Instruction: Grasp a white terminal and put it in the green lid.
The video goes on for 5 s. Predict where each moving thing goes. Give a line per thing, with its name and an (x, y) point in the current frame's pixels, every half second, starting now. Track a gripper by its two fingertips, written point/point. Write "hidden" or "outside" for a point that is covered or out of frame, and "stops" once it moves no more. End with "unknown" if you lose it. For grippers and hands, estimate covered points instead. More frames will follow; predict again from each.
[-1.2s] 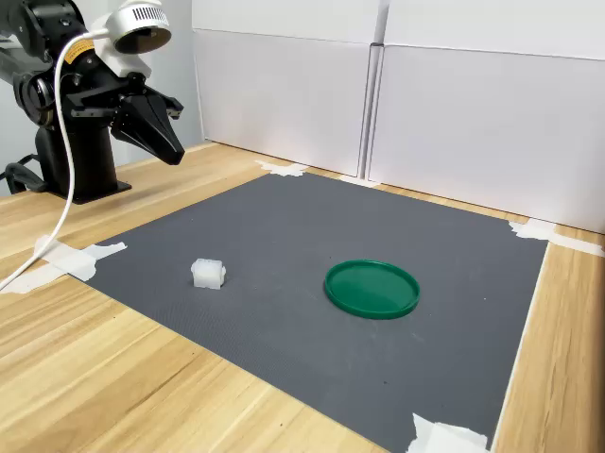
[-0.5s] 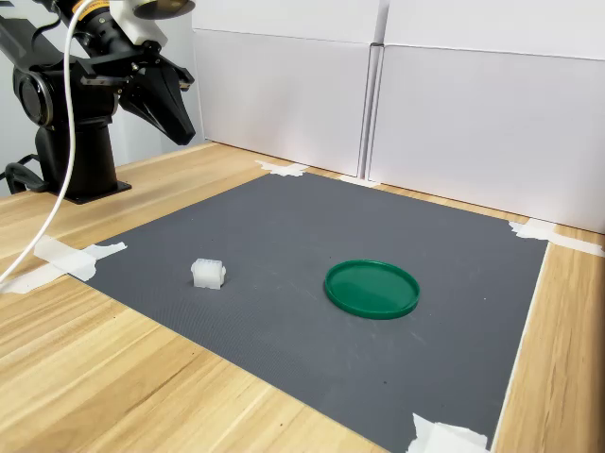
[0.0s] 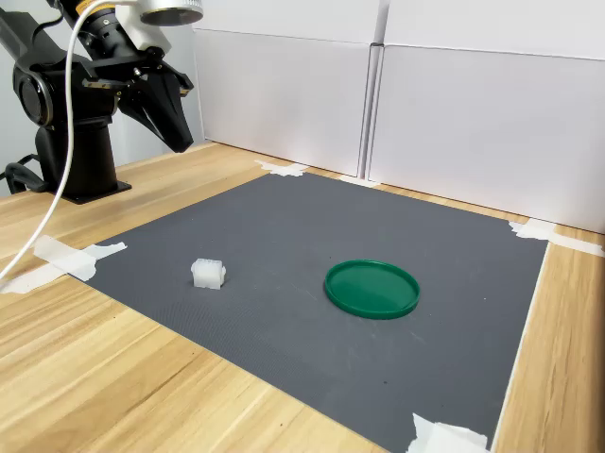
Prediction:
white terminal connector: (208, 274) (208, 274) (208, 274) (208, 274) (208, 274) (208, 274) (208, 274) (206, 272) (230, 235) (315, 154) (369, 203)
gripper: (183, 148)/(183, 148) (218, 131)/(218, 131) (246, 175)/(246, 175) (215, 206)/(215, 211) (205, 212)/(204, 243) (199, 234)/(203, 275) (205, 254)/(211, 296) (210, 269)/(210, 280) (214, 254)/(214, 260) (312, 150)/(314, 155) (379, 194)/(383, 199)

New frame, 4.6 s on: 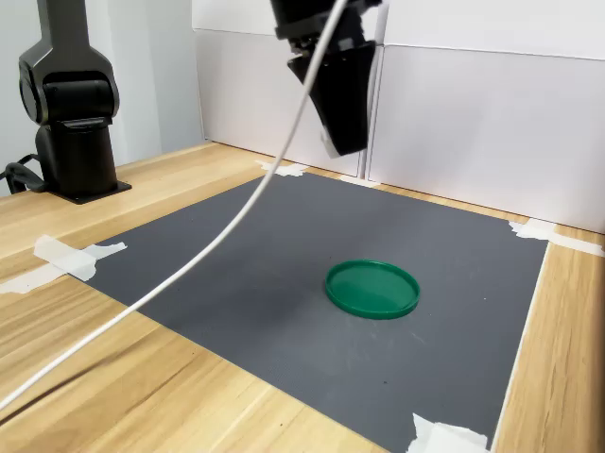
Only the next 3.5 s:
white terminal connector: (338, 140) (376, 219) (373, 263) (372, 282) stops
gripper: (335, 144)/(337, 148) (377, 210)/(382, 215) (368, 262)/(374, 269) (372, 233)/(399, 266) (407, 91)/(417, 92) (299, 56)/(299, 56) (240, 39)/(240, 39) (200, 101)/(200, 101)

